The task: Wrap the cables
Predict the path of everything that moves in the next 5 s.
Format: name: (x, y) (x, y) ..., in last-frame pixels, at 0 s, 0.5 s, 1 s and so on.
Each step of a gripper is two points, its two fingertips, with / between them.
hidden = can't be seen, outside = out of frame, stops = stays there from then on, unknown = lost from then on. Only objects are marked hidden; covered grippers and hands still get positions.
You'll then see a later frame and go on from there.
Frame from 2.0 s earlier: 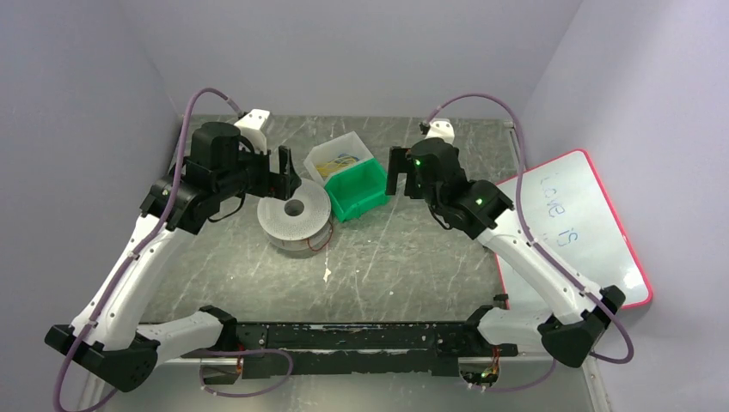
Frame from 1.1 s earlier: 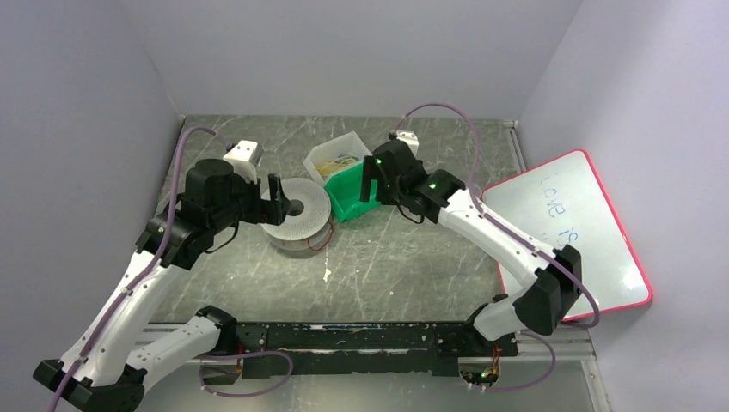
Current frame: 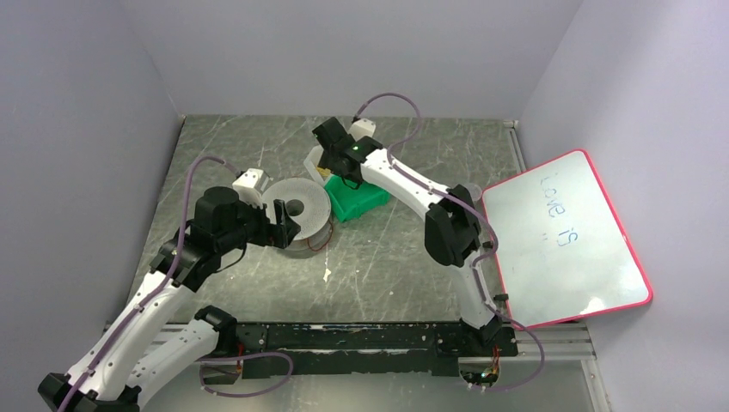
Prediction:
clear plastic bin: (341, 160) (341, 160) (351, 168) (362, 175) (372, 183) (375, 189) stops
green plastic bin: (359, 190) (359, 190) (377, 190) (396, 191) (415, 191) stops
yellow cable: (337, 167) (337, 167) (349, 174) (362, 181) (374, 188) (378, 194) (379, 196) (379, 197) (379, 197) hidden (379, 197)
robot's left gripper: (271, 221)/(299, 227) (271, 221)/(299, 228) (272, 222)/(300, 228) (272, 222)/(301, 228) (273, 223)/(301, 229) (273, 223)/(302, 229) (273, 224)/(302, 229) (274, 224)/(302, 229) (273, 225)/(302, 229) (259, 216)/(292, 215) (248, 212)/(282, 210)
robot's right gripper: (331, 164)/(354, 174) (339, 166)/(358, 176) (347, 165)/(354, 169) (370, 160)/(377, 164) (392, 177)/(398, 179) (391, 182)/(398, 183) (395, 183)/(401, 183) (392, 179)/(408, 180) (367, 184)/(384, 183) (337, 206)/(352, 206) (319, 217)/(335, 222)

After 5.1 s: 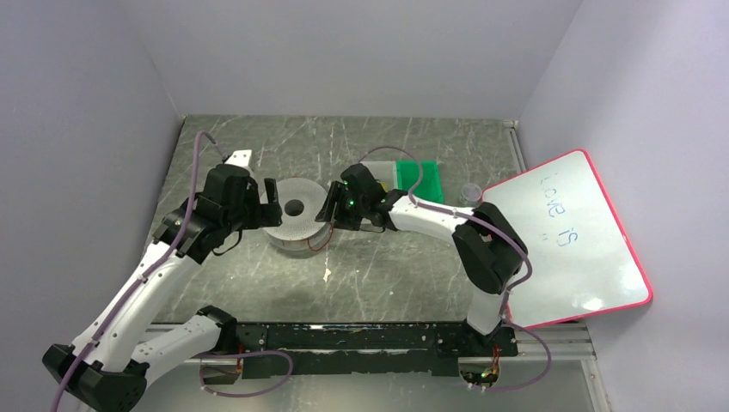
grey cable spool: (296, 215) (296, 214) (292, 208) (305, 201) (328, 211) (338, 228) (344, 236) (343, 235) (339, 232) stops
robot's left gripper: (247, 213)/(281, 211) (246, 214)/(280, 213) (244, 217)/(278, 215) (243, 217)/(277, 216) (250, 209)/(284, 209) (266, 209)/(297, 211) (282, 213)/(309, 216) (285, 218)/(313, 218) (298, 216)/(324, 215) (310, 219)/(336, 216) (308, 219)/(336, 216)
robot's right gripper: (317, 220)/(333, 225) (310, 223)/(323, 230) (307, 213)/(309, 215) (310, 203)/(310, 203) (330, 216)/(330, 216) (338, 232)/(338, 232) (331, 243)/(331, 243) (324, 239)/(330, 237) (332, 225)/(341, 223) (360, 218)/(369, 217) (364, 220)/(375, 219)

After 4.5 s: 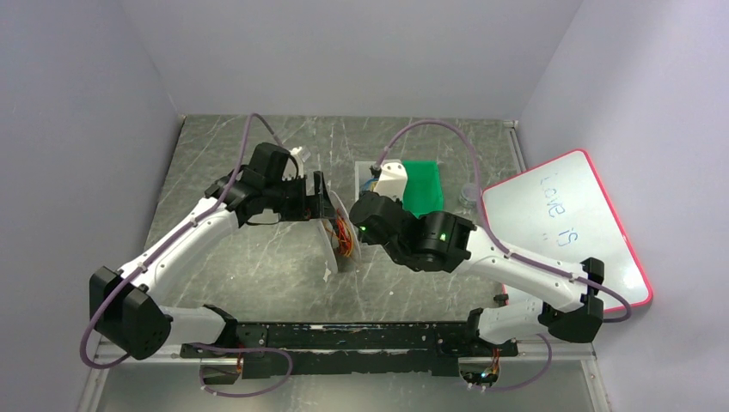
yellow cable: (379, 197) hidden hidden (379, 197) (379, 197) (379, 197) (379, 197) (378, 197) (377, 193) (381, 183) (393, 140)
robot's left gripper: (311, 219)/(337, 216) (308, 219)/(336, 216) (305, 217)/(333, 215) (290, 203)/(319, 203) (274, 197)/(305, 199) (264, 201)/(297, 203) (257, 205)/(291, 206) (255, 205)/(289, 207) (256, 204)/(291, 207) (260, 204)/(294, 206) (268, 185)/(301, 191)
robot's right gripper: (360, 218)/(370, 217) (365, 220)/(375, 219) (375, 210)/(386, 210) (379, 199)/(388, 199) (373, 200)/(381, 200) (370, 197)/(378, 197) (370, 195)/(373, 195) (370, 190)/(370, 190) (375, 168)/(375, 168) (389, 147)/(389, 147) (402, 96)/(402, 96)

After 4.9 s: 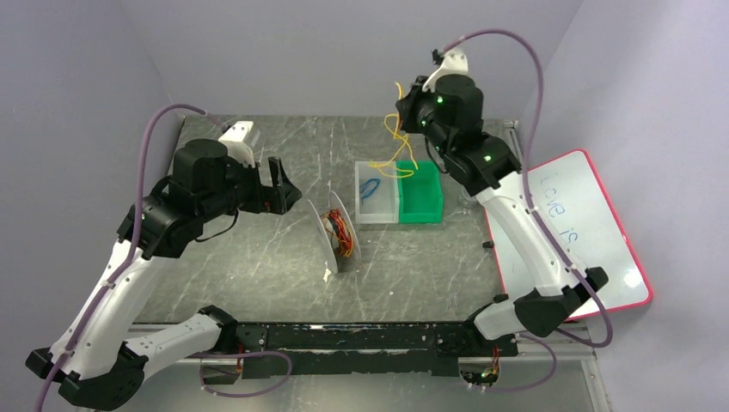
yellow cable: (395, 141) (371, 135) (347, 143) (323, 182) (318, 192) (342, 199) (376, 229) (393, 264) (381, 272) (385, 277) (385, 277)
robot's left gripper: (267, 189)/(300, 194) (276, 157)/(308, 167) (270, 139)/(296, 155) (293, 157)/(313, 172) (300, 172)/(304, 176) (301, 193)/(301, 193) (323, 220)/(323, 220) (344, 237)/(344, 238) (352, 246)/(352, 246) (357, 253)/(357, 254) (357, 256)/(357, 257)
robot's right gripper: (400, 103)/(400, 103) (390, 72)/(390, 72) (357, 99)/(357, 99) (329, 133)/(329, 133) (323, 143)/(323, 143) (363, 157)/(363, 157) (417, 190)/(417, 190) (433, 240)/(436, 240) (419, 227)/(430, 224) (374, 252)/(380, 238) (360, 268)/(362, 257)

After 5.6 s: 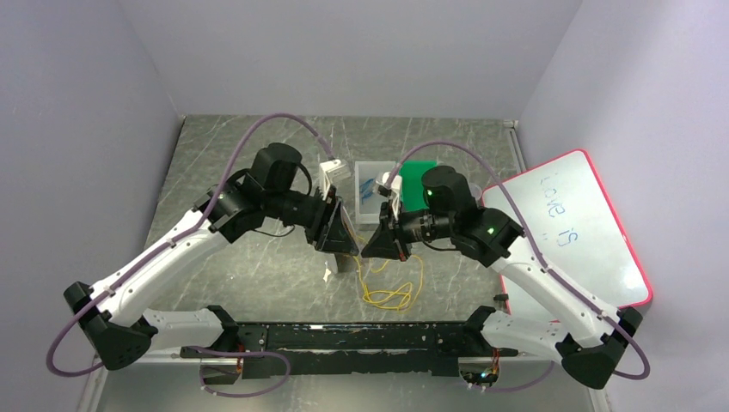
yellow cable: (387, 273) (388, 256) (379, 243) (366, 241) (367, 242) (373, 250) (376, 265) (368, 275) stops
robot's left gripper: (353, 243)/(358, 253) (339, 215)/(349, 235) (357, 216)/(361, 233) (359, 221)/(360, 232) (361, 227)/(361, 229) (355, 234)/(355, 235) (350, 255)/(350, 256) (344, 264)/(344, 265) (343, 267)/(343, 267) stops
robot's right gripper: (362, 252)/(362, 252) (370, 212)/(370, 212) (363, 188)/(363, 188) (359, 182)/(359, 182) (358, 181)/(358, 181) (387, 191)/(387, 191) (404, 235)/(414, 225) (398, 243)/(409, 228) (372, 246)/(381, 235) (371, 252)/(374, 247) (370, 253)/(371, 251)

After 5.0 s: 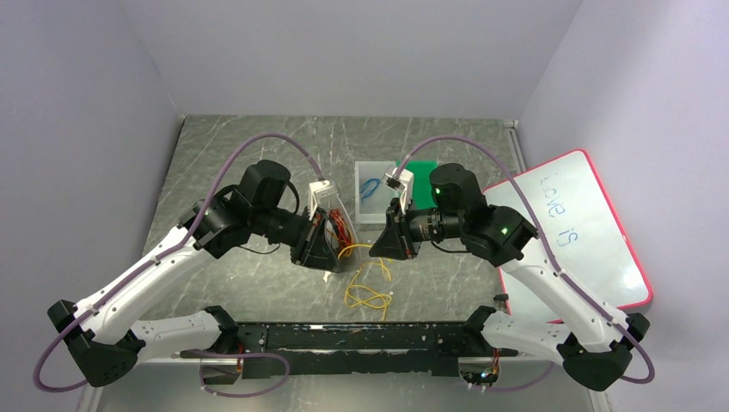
grey cable spool: (336, 231) (336, 231) (336, 231) (336, 231) (336, 231) (336, 231) (337, 232) (336, 235) (331, 237) (324, 238) (318, 238)
yellow cable: (368, 279) (367, 279) (367, 278) (367, 275) (374, 264) (382, 258) (383, 258) (382, 259) (379, 260) (375, 260) (370, 259)
robot's left gripper: (341, 269)/(341, 270) (341, 269)/(341, 269) (341, 269)/(341, 269) (337, 259)/(342, 269) (321, 227)/(341, 237) (314, 226)/(338, 227) (315, 235)/(334, 236) (318, 232)/(325, 233) (317, 233)/(317, 233) (305, 230)/(306, 230) (301, 230)/(304, 231)
robot's right gripper: (370, 253)/(371, 251) (373, 257)/(375, 254) (375, 255)/(376, 254) (379, 250)/(379, 250) (403, 217)/(403, 217) (418, 206)/(418, 206) (417, 209)/(417, 209) (416, 210)/(416, 210) (407, 211)/(407, 211) (387, 218)/(387, 218) (374, 210)/(374, 210)

